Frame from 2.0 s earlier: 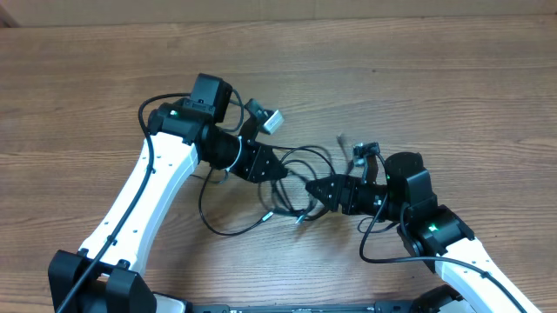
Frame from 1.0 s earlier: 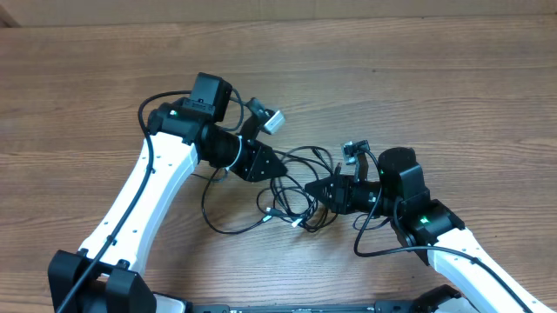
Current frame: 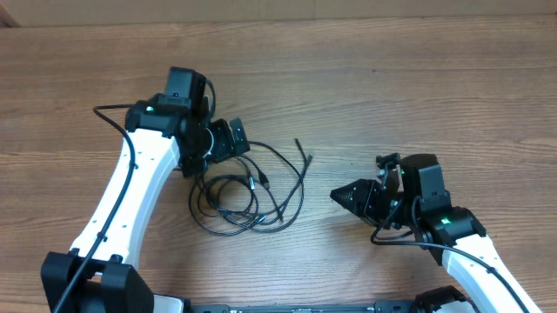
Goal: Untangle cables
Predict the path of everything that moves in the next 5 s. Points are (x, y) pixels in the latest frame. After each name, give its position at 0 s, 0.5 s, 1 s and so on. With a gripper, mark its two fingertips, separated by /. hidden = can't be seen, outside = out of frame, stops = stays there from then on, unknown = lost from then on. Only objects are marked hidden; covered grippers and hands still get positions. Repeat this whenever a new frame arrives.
black cable with black plugs: (259, 191) (260, 191) (260, 191) (262, 196) (268, 185) (272, 167) (268, 175) (264, 184) (287, 180) (295, 181) (300, 179)
long black cable with silver plugs: (244, 189) (244, 189) (244, 189) (245, 196) (246, 194) (246, 183) (245, 188) (244, 193) (254, 190) (259, 190) (262, 188)
short coiled black cable: (231, 195) (233, 195) (233, 195) (238, 199) (249, 182) (255, 154) (252, 164) (249, 173) (274, 170) (286, 171) (292, 170)
robot's left gripper: (210, 167)/(249, 149) (195, 218)/(236, 195) (206, 223)/(240, 200) (217, 215)/(228, 207) (228, 183)/(228, 183) (230, 157)/(231, 157) (229, 162)/(229, 162) (225, 174)/(226, 174) (254, 172)/(254, 172) (268, 167)/(269, 167) (271, 167)/(271, 167)
robot's right gripper: (334, 197)/(345, 204) (333, 197)/(360, 214) (334, 199)/(362, 217) (337, 197)/(365, 216) (337, 197)/(365, 215) (337, 197)/(366, 215) (337, 197)/(365, 215) (333, 195)/(358, 216) (333, 207)/(351, 233) (313, 207)/(330, 231) (308, 210)/(325, 235)

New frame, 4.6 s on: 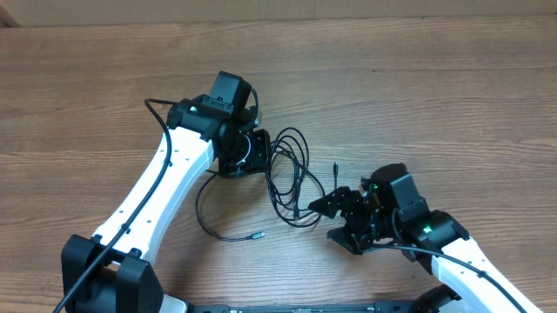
black cable with black plugs: (296, 181) (301, 179) (306, 176) (305, 180) (300, 186) (303, 185) (324, 182) (332, 183) stops
long black cable with silver plugs: (259, 190) (262, 187) (265, 184) (266, 187) (266, 192) (273, 193) (286, 192) (293, 191) stops
short coiled black cable: (287, 172) (293, 170) (298, 167) (298, 171) (294, 180) (292, 183) (312, 187) (319, 192) (319, 193) (320, 194) (322, 196)
robot's left gripper: (268, 167)/(269, 167) (271, 168)/(271, 168) (278, 165)/(278, 165) (290, 162)/(290, 162) (280, 172)/(280, 172) (247, 178)/(247, 177) (239, 173)/(243, 172) (241, 175)/(252, 171) (242, 182)/(271, 171) (265, 192)/(285, 185) (280, 212)/(293, 207)
robot's right gripper: (311, 209)/(328, 233) (309, 207)/(325, 233) (311, 202)/(322, 226) (301, 185)/(308, 208) (303, 202)/(303, 202) (319, 191)/(319, 191) (348, 176)/(348, 176) (349, 188)/(349, 188) (351, 189)/(351, 189) (351, 190)/(354, 197) (352, 192)/(357, 204)

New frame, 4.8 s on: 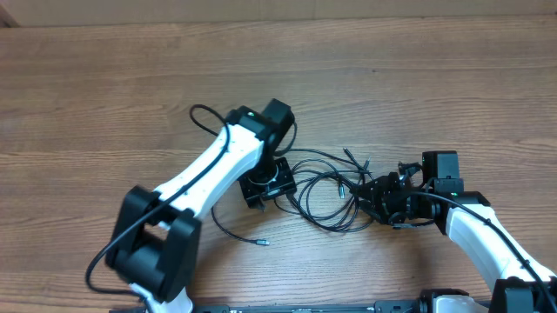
robot's left gripper: (266, 208)/(288, 199) (290, 222)/(290, 222) (276, 195)/(276, 195) (254, 166)/(254, 166) (248, 169)/(248, 169) (249, 167)/(249, 167) (243, 166)/(274, 159) (285, 221)/(303, 215) (282, 221)/(293, 212) (285, 219)/(293, 212) (295, 218)/(295, 218)
robot's right gripper: (352, 193)/(357, 203) (351, 192)/(358, 206) (354, 197)/(367, 220) (353, 190)/(370, 221) (345, 173)/(361, 199) (353, 190)/(371, 212) (369, 203)/(391, 224) (372, 201)/(396, 224) stops

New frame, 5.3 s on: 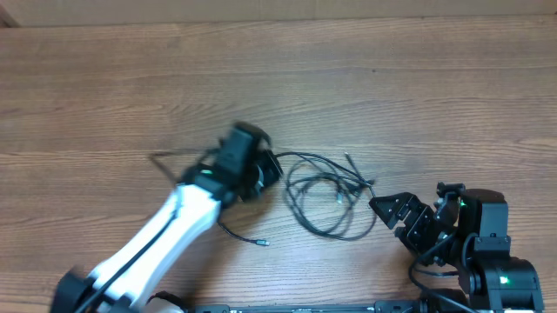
black cable with black plugs: (330, 189) (272, 161) (282, 154) (265, 142) (260, 134) (255, 126) (243, 123) (226, 139) (218, 154) (232, 153) (238, 157)
long black cable with silver plugs: (293, 195) (267, 191) (266, 187) (263, 177) (260, 171) (259, 171) (268, 169) (296, 161) (287, 157) stops
short coiled black cable: (319, 199) (267, 180) (279, 175) (262, 172) (258, 166) (259, 163) (274, 166) (317, 168) (295, 178) stops
robot's left gripper: (278, 170)/(278, 170) (266, 134)/(266, 134) (293, 122)/(293, 123) (268, 104)/(268, 104) (265, 94)/(265, 94) (265, 93)/(265, 93) (177, 73)/(177, 73) (137, 93)/(137, 93) (140, 101)/(141, 101) (194, 103)/(194, 103) (200, 106)/(200, 106)
robot's right gripper: (372, 205)/(396, 230) (361, 205)/(379, 226) (326, 196)/(351, 193) (296, 184)/(325, 185) (273, 178)/(304, 175) (267, 170)/(277, 168) (323, 166)/(323, 166) (367, 169)/(371, 170) (351, 172)/(373, 181) (299, 177)/(323, 169) (265, 162)/(293, 143)

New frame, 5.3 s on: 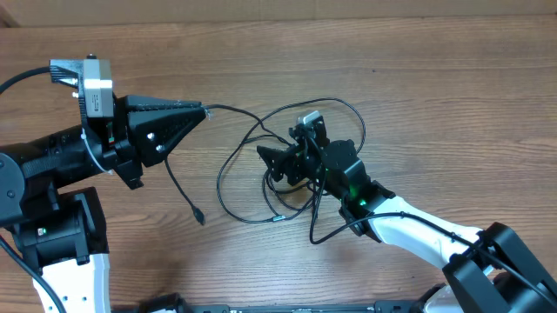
black cable with black plugs: (238, 157) (238, 160) (238, 163) (238, 165) (238, 170) (238, 163) (264, 126) (295, 128) (310, 115) (325, 105) (328, 107)
robot's left gripper: (200, 110)/(200, 110) (200, 113)/(200, 113) (201, 121)/(202, 122) (202, 124)/(202, 124) (204, 136)/(204, 136) (205, 139)/(205, 140) (199, 90)/(199, 90) (240, 65)/(240, 65) (289, 90)/(289, 90) (290, 97)/(290, 97) (305, 105)/(305, 105)
robot's right gripper: (262, 146)/(290, 130) (265, 143)/(287, 130) (278, 135)/(291, 129) (273, 137)/(293, 128) (279, 132)/(294, 125) (288, 121)/(288, 121) (303, 123)/(303, 123) (287, 166)/(287, 166) (286, 151)/(286, 151) (323, 110)/(323, 110) (323, 101)/(323, 101)

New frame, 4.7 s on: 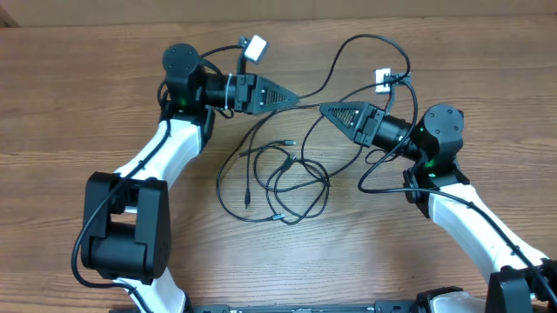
black cable with black plugs: (330, 103) (327, 110) (329, 106) (330, 102) (352, 109) (379, 120) (399, 155) (407, 183) (409, 191) (414, 184) (421, 172)
robot's left gripper: (298, 102)/(298, 102) (306, 106)/(306, 106) (306, 104)/(306, 104) (315, 112)/(315, 112) (319, 114)/(317, 115) (313, 111)/(311, 112) (253, 77)/(250, 78) (234, 61)/(228, 54) (272, 42)/(272, 13) (218, 86)/(255, 73) (152, 121)/(207, 120)
robot's right gripper: (323, 106)/(323, 106) (322, 100)/(323, 100) (315, 103)/(317, 103) (318, 98)/(320, 98) (321, 106)/(321, 106) (350, 117)/(350, 117) (398, 152)/(398, 152) (403, 181)/(403, 181) (401, 189)/(401, 189) (404, 185)/(404, 185) (413, 158)/(413, 158)

